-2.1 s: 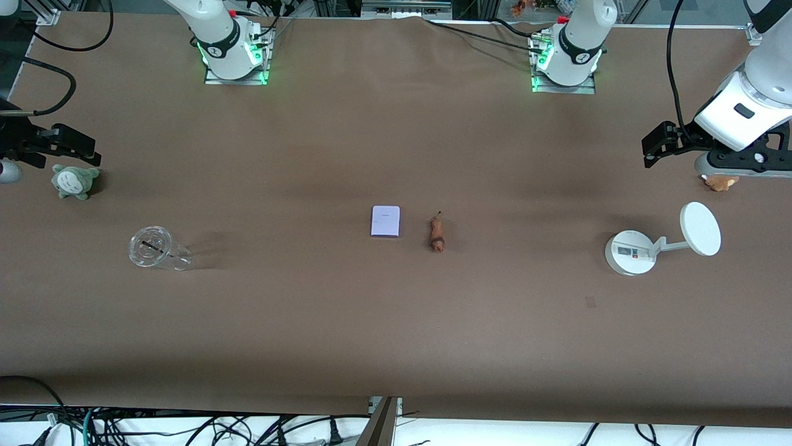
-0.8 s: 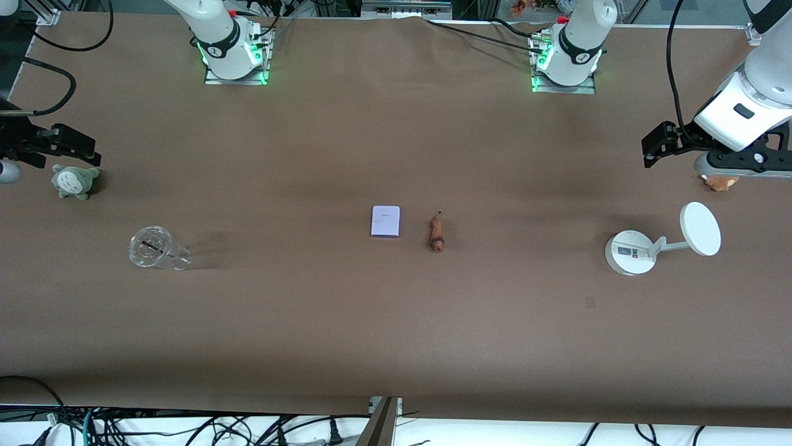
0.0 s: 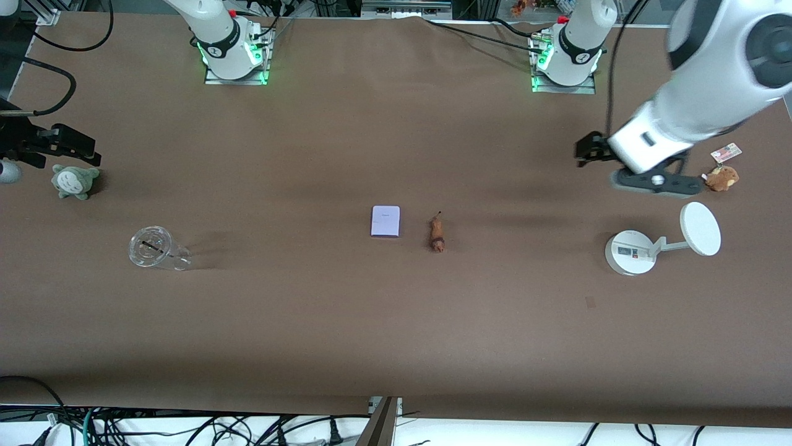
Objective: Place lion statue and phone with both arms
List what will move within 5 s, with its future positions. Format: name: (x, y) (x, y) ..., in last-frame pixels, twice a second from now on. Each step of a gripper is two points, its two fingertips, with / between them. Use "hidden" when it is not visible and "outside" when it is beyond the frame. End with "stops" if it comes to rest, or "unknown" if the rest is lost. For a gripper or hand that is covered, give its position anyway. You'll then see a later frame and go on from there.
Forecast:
brown lion statue: (437, 233) (437, 233) (437, 233) hidden hidden hidden hidden hidden hidden (585, 244) (585, 244)
robot's left gripper: (582, 162)/(628, 169) (481, 204)/(521, 210) (422, 223)/(458, 223) (421, 236)/(453, 238) (423, 237)/(438, 239) (466, 228)/(479, 228) (558, 250)/(572, 250) (579, 252)/(591, 252) (572, 250)/(594, 250) (587, 248)/(625, 249) (629, 199)/(676, 199)
robot's right gripper: (47, 164)/(97, 162) (60, 170)/(109, 168) (101, 186)/(147, 181) (127, 203)/(170, 197) (191, 228)/(232, 224) (225, 233)/(264, 230) (266, 241)/(303, 239) (331, 235)/(364, 237) (365, 223)/(397, 227) stops

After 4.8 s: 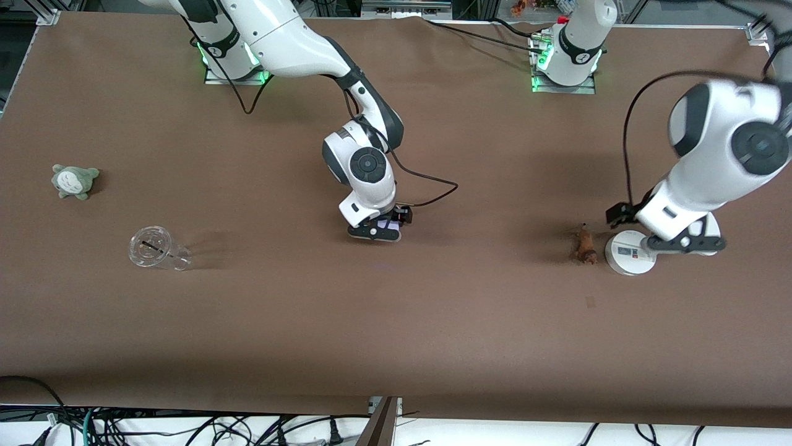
lavender folded phone: (385, 221) (385, 221) (361, 237) (283, 264) (262, 263) (240, 262) (228, 261) stops
robot's left gripper: (612, 225)/(655, 225) (653, 170)/(705, 169) (657, 169)/(709, 171) (656, 165)/(708, 167) stops
robot's right gripper: (369, 220)/(400, 223) (372, 222)/(399, 224) (353, 241)/(381, 240) (264, 266)/(294, 263) (212, 267)/(242, 265) (211, 262)/(240, 261) (213, 262)/(241, 261) (201, 271)/(235, 269) (158, 273)/(198, 272) (109, 243)/(154, 240) (84, 203)/(129, 199)

